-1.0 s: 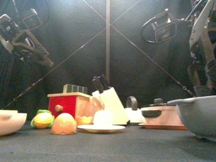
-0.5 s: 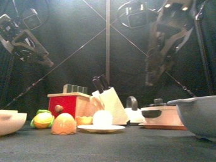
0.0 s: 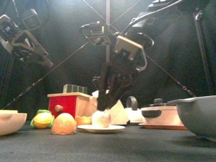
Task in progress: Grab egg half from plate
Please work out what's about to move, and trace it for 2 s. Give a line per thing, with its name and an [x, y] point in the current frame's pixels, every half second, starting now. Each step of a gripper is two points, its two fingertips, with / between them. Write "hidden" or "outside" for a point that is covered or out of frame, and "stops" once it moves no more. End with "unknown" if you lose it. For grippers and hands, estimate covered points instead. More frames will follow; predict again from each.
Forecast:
right gripper: [101, 111]/[108, 109] [94, 127]/[103, 122] [96, 129]/[104, 124] [96, 129]/[104, 124] [98, 129]/[103, 125]

